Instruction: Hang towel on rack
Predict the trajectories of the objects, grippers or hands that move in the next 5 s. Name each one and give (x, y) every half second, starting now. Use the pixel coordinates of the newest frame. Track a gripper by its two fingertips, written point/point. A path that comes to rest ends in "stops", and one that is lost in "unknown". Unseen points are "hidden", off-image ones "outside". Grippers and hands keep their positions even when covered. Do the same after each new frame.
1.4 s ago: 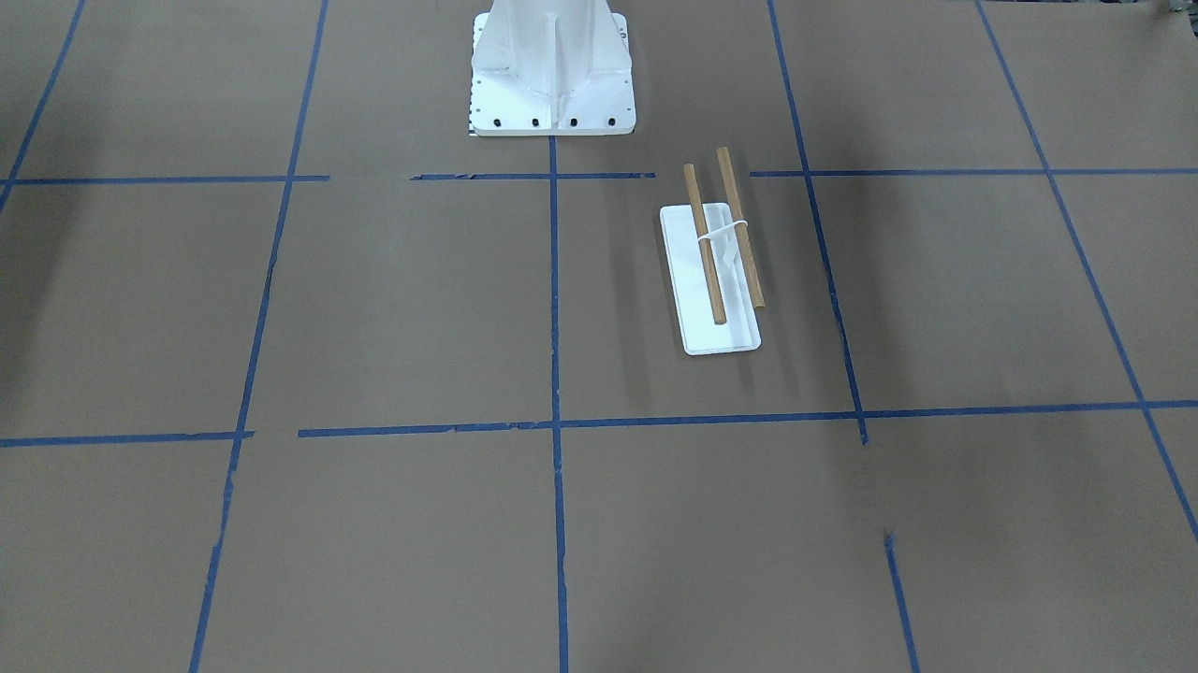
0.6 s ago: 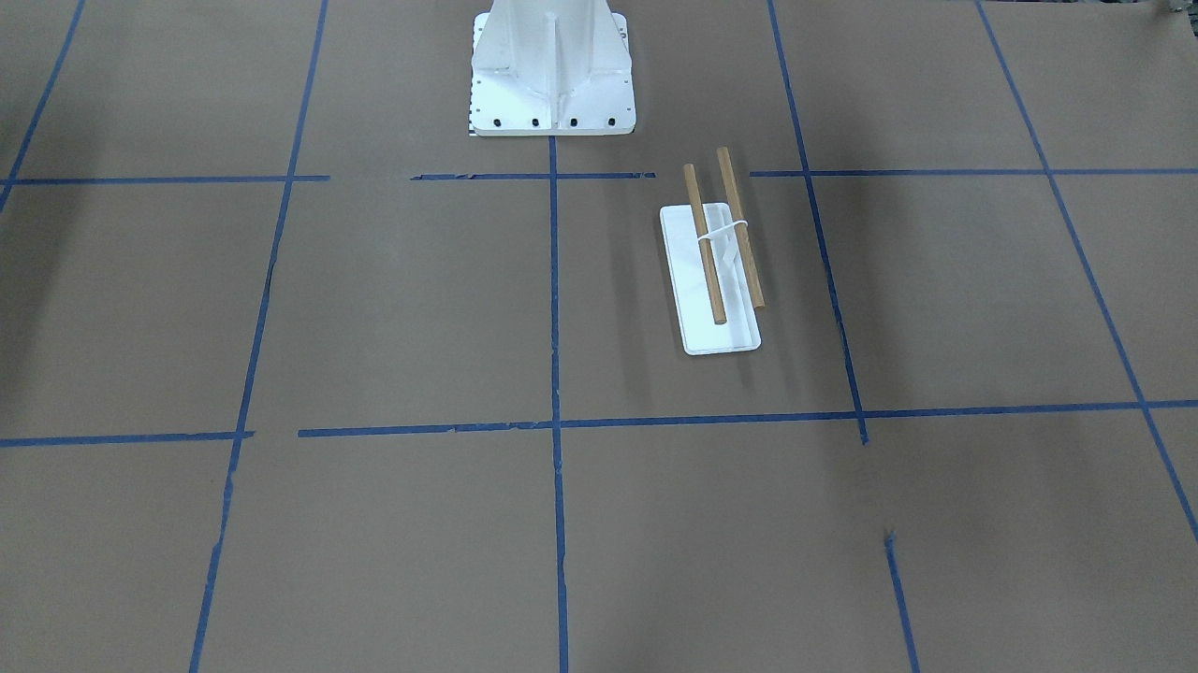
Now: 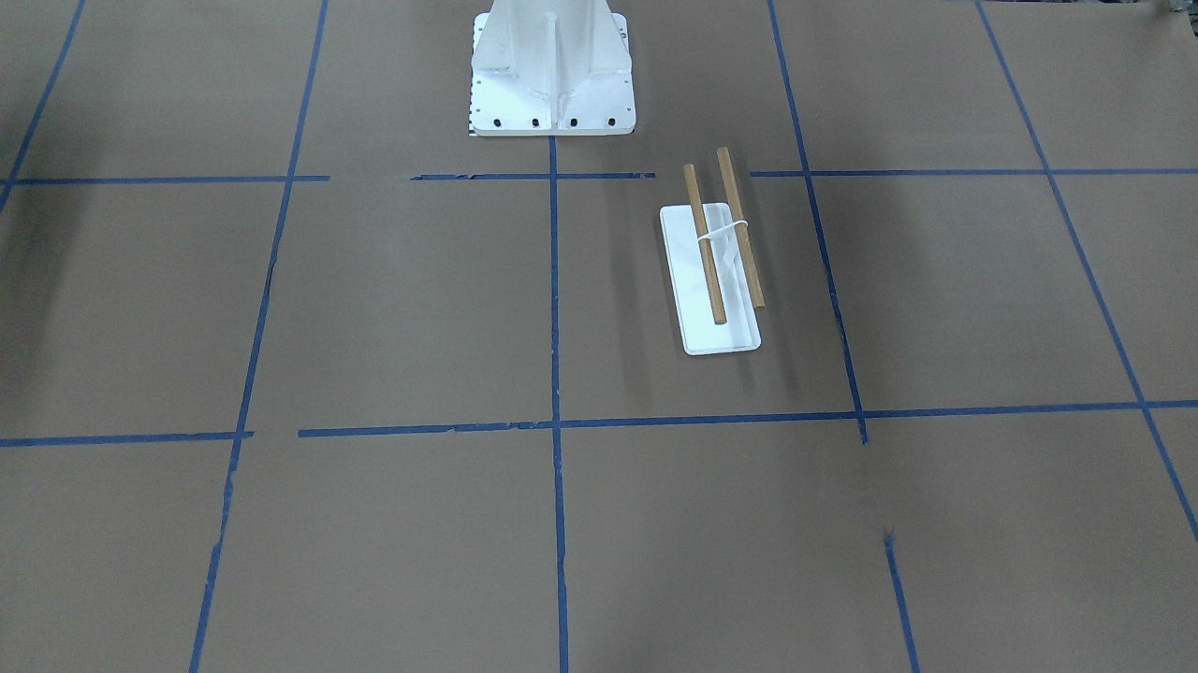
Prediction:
purple towel: hidden hidden hidden hidden hidden hidden hidden hidden hidden (26, 398) (90, 372)
robot's left gripper: outside outside outside outside outside outside outside outside/(1186, 277) (1135, 344)/(1053, 298) (928, 350)/(857, 303) (730, 317)/(649, 297)
robot's right gripper: outside outside outside outside outside outside outside outside outside outside (29, 352)/(25, 354)

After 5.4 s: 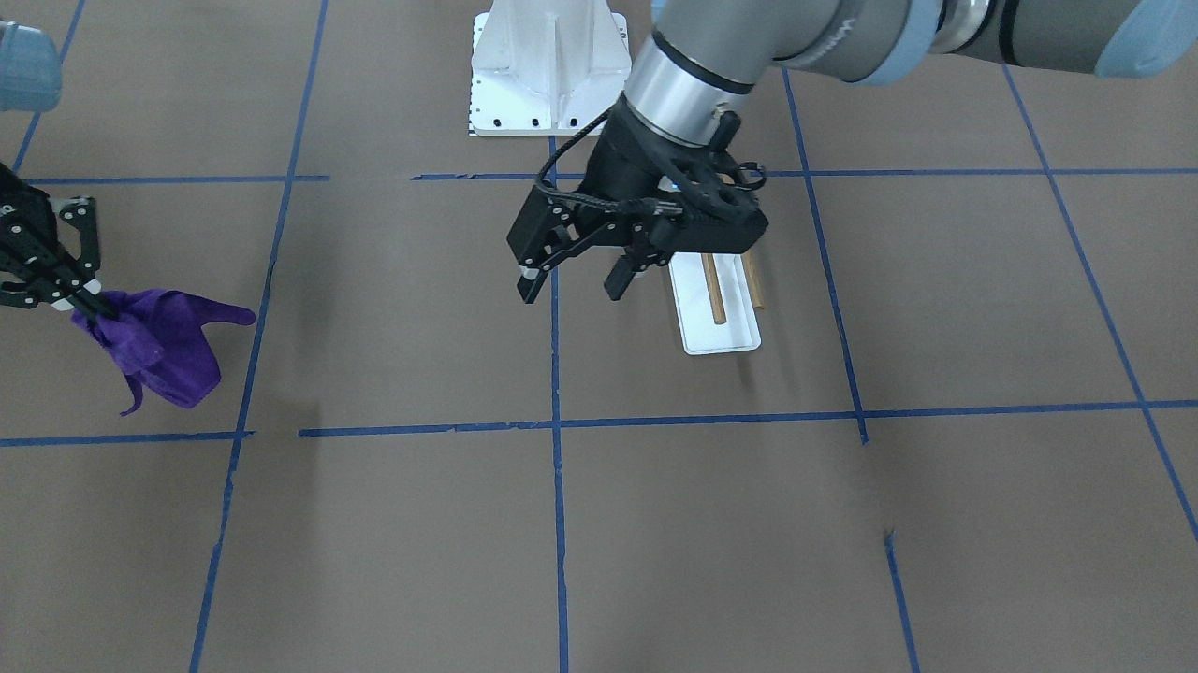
purple towel: (165, 342) (247, 326) (328, 309) (368, 302) (390, 302) (409, 305) (428, 307) (462, 315) (511, 328) (561, 329) (608, 319)
robot's left gripper: (598, 294)/(519, 296) (476, 276)/(413, 287) (432, 275)/(383, 289) (441, 286)/(396, 303) (479, 298)/(438, 316) (474, 285)/(439, 299) (473, 290)/(472, 290) (472, 284)/(471, 284) (547, 267)/(546, 268) (649, 255)/(649, 255) (775, 271)/(775, 271)
robot's right gripper: (120, 317)/(116, 320) (226, 282)/(222, 284) (319, 270)/(315, 273) (360, 259)/(356, 262) (384, 246)/(380, 249) (402, 238)/(398, 241) (406, 233)/(402, 236) (424, 204)/(382, 238) (356, 217)/(281, 261) (184, 316)/(92, 361) outside

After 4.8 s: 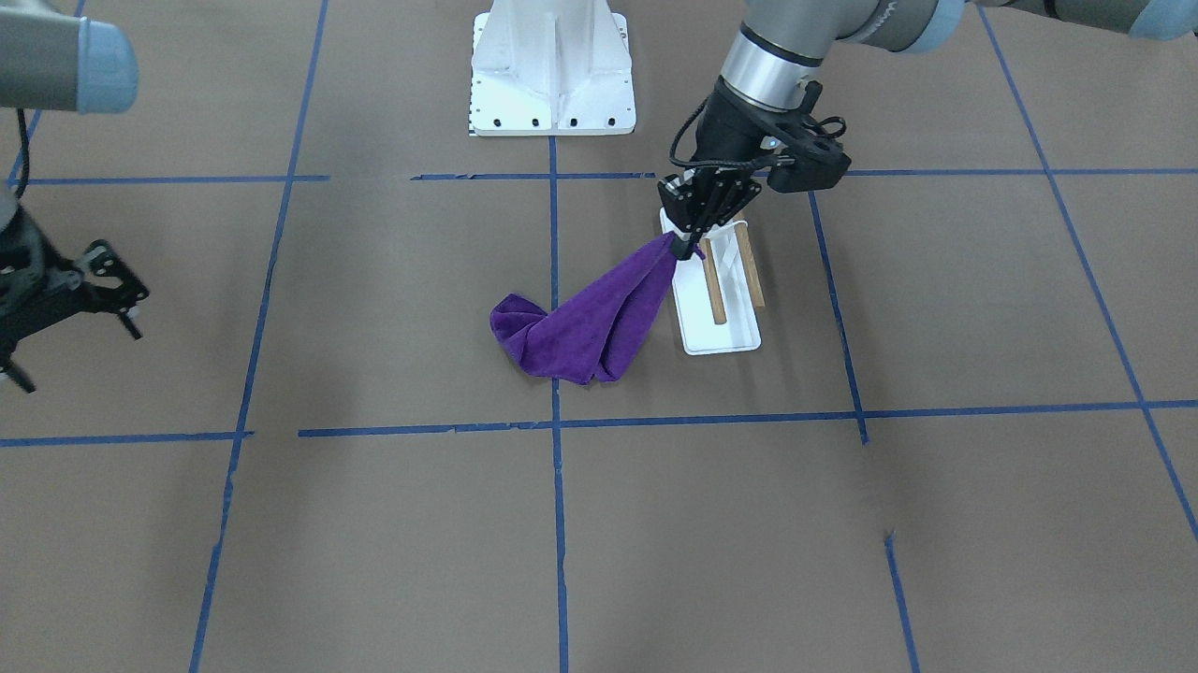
purple towel: (593, 322) (633, 316) (673, 310) (712, 304) stops
robot's left gripper: (731, 266)/(730, 266) (838, 271)/(837, 271) (867, 288)/(866, 288) (873, 311)/(871, 311) (932, 318)/(885, 310) (1100, 309)/(1019, 290) outside/(1196, 249) outside outside outside outside
robot's right gripper: (43, 365)/outside outside outside outside outside outside outside stops

